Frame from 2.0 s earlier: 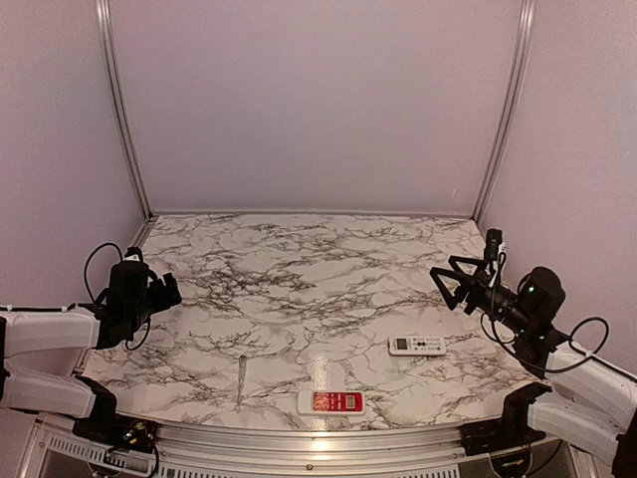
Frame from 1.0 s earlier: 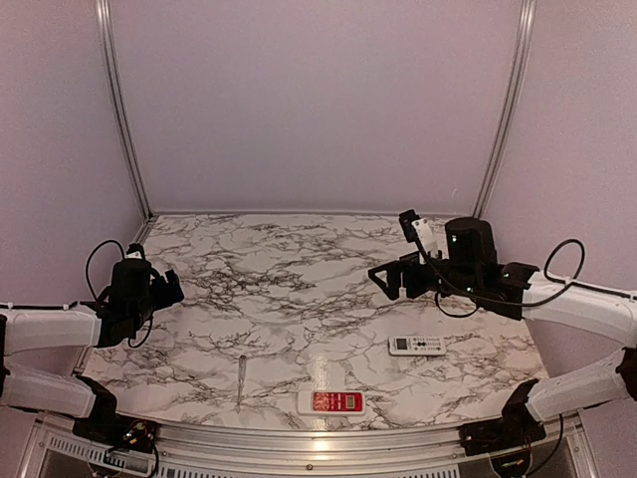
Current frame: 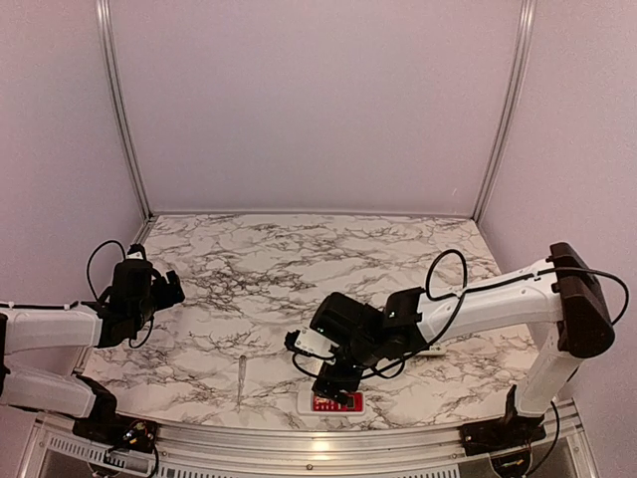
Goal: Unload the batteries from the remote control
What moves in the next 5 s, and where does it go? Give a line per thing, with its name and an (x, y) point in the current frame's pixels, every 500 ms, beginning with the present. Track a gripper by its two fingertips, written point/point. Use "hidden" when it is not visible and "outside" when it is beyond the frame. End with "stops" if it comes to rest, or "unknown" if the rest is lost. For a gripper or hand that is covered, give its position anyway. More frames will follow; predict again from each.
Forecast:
red and white remote control: (331, 402) (331, 402) (331, 402) (331, 402) (331, 402) (331, 402) (331, 402) (331, 402) (330, 397) (323, 374) (318, 341)
robot's left gripper: (143, 289)/(177, 279) (144, 290)/(178, 279) (144, 289)/(178, 278) (144, 288)/(178, 277) (144, 288)/(178, 277) (144, 288)/(178, 277) (144, 288)/(178, 277) (145, 288)/(179, 277) (145, 288)/(179, 277) (145, 288)/(179, 278) (158, 262)/(190, 251)
robot's right gripper: (317, 395)/(333, 355) (312, 403)/(324, 364) (310, 407)/(321, 367) (310, 419)/(318, 376) (310, 417)/(317, 372) (309, 429)/(313, 385) (313, 431)/(316, 388) (316, 415)/(319, 384) (315, 413)/(317, 390) (301, 388)/(305, 363) (294, 354)/(302, 327)

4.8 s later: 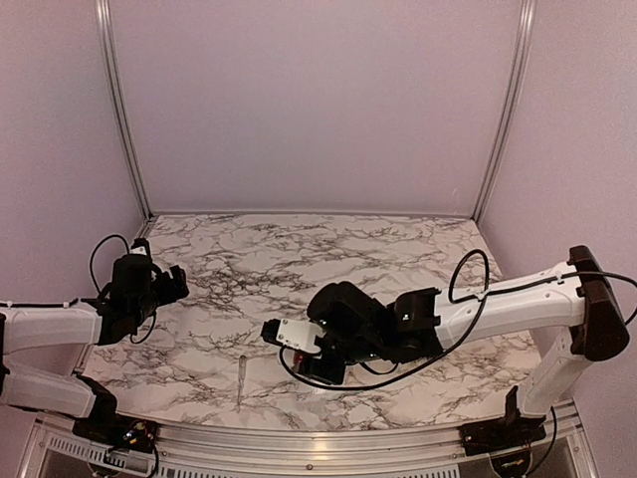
red and white remote control: (318, 361) (318, 316) (306, 297) (288, 288) (277, 278) (279, 270) (285, 267) (291, 271) (302, 293) (313, 328) (317, 354)
white battery cover: hidden hidden (291, 269) (278, 265) (270, 251) (277, 240) (288, 238) (300, 245) (318, 277) (333, 317) (338, 346)
robot's left gripper: (149, 283)/(183, 273) (183, 247)/(211, 244) (244, 259)/(250, 284) (266, 279)/(254, 323) (275, 280)/(260, 333) (281, 265)/(269, 314) (287, 272)/(279, 300) (291, 277)/(290, 303) (288, 297)/(295, 322) (300, 328)/(306, 353) (301, 355)/(306, 377)
robot's right gripper: (294, 370)/(300, 344) (298, 326)/(310, 299) (294, 302)/(305, 273) (277, 281)/(284, 248) (267, 278)/(274, 247) (272, 273)/(279, 243) (274, 265)/(283, 237) (299, 267)/(323, 232) (369, 268)/(396, 251) (360, 308)/(396, 289) (366, 319)/(403, 300)

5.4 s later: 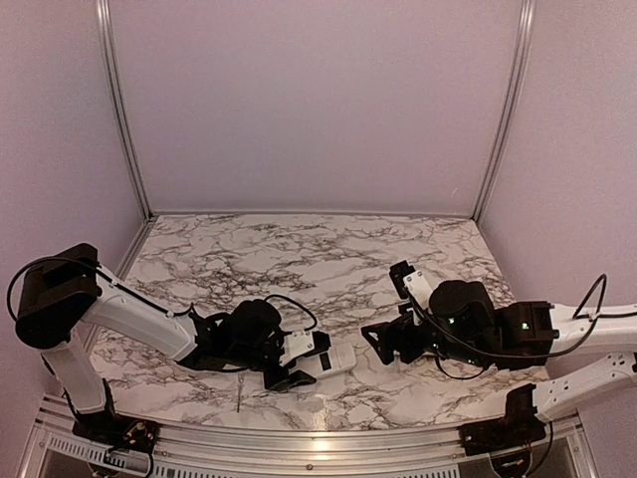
robot's left gripper: (309, 358)/(313, 381) (314, 355)/(319, 380) (308, 351)/(315, 386) (283, 327)/(301, 367) (282, 335)/(300, 373) (287, 344)/(303, 381) (294, 347)/(308, 382) (303, 344)/(316, 381) (319, 345)/(329, 381) (326, 353)/(331, 375) (315, 355)/(321, 377)
robot's right gripper: (363, 330)/(400, 310) (360, 332)/(397, 312) (363, 331)/(401, 313) (366, 337)/(405, 321) (353, 363)/(388, 348) (348, 366)/(382, 354) (346, 359)/(369, 351) (342, 359)/(362, 352) (341, 361)/(360, 354) (345, 361)/(363, 354) (344, 356)/(367, 348)

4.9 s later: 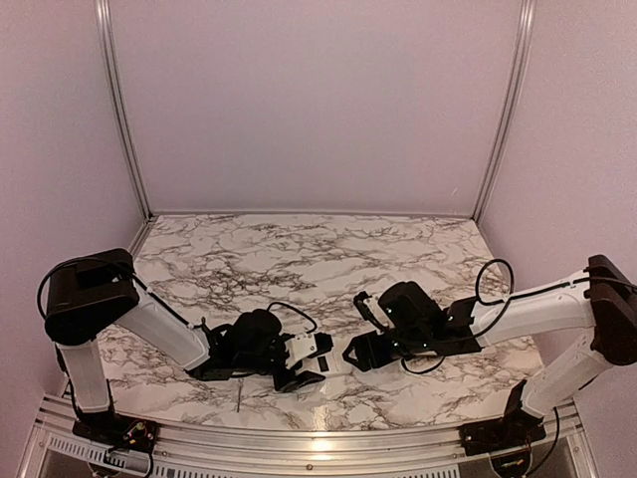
robot's right gripper: (344, 356)/(367, 348) (333, 359)/(354, 351) (330, 360)/(348, 353) (325, 357)/(341, 351) (327, 355)/(338, 352) (330, 357)/(337, 355) (332, 352)/(338, 350) (333, 350)/(339, 349) (341, 348)/(345, 347) (347, 351)/(348, 351) (345, 350)/(351, 348)

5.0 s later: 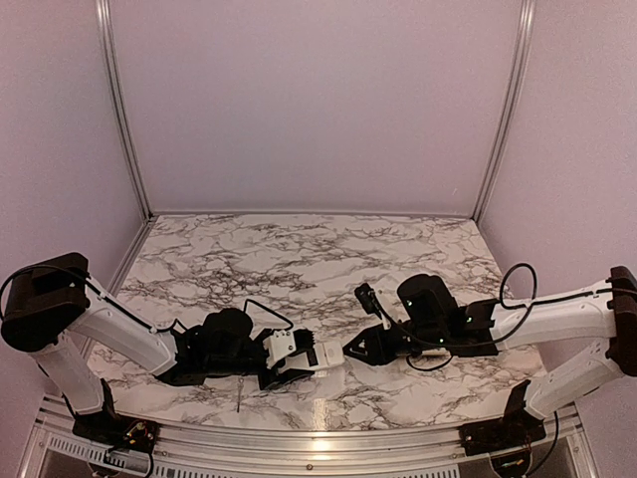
white battery cover: (334, 354) (334, 354) (334, 354) (334, 357) (344, 356) (354, 356) (370, 359) (376, 361) stops
robot's left gripper: (306, 348)/(311, 372) (306, 348)/(312, 372) (308, 348)/(314, 372) (306, 352)/(311, 376) (304, 352)/(310, 375) (305, 352)/(310, 375) (308, 355)/(313, 378) (311, 361)/(316, 383) (310, 359)/(316, 384) (309, 338)/(320, 376) (286, 315)/(312, 350)
robot's right gripper: (344, 351)/(352, 348) (333, 356)/(355, 349) (327, 355)/(349, 347) (329, 357)/(345, 351) (336, 354)/(342, 351) (346, 353)/(348, 353) (368, 355)/(369, 354) (374, 357)/(379, 355) (363, 359)/(381, 351) (355, 351)/(384, 338) (350, 345)/(385, 330)

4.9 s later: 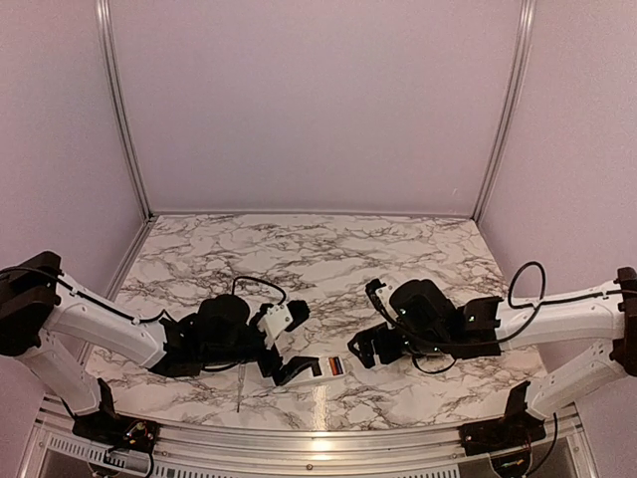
robot's left gripper: (296, 322)/(316, 361) (240, 292)/(278, 313) (212, 324)/(246, 333) (216, 367)/(243, 374) (222, 385)/(244, 392) (231, 385)/(241, 388) (233, 385)/(244, 389) (238, 387)/(241, 388) (239, 382)/(239, 382) (230, 382)/(242, 387) (233, 386)/(241, 390)
robot's right gripper: (349, 346)/(385, 331) (349, 342)/(384, 327) (349, 333)/(384, 319) (353, 331)/(389, 317) stops

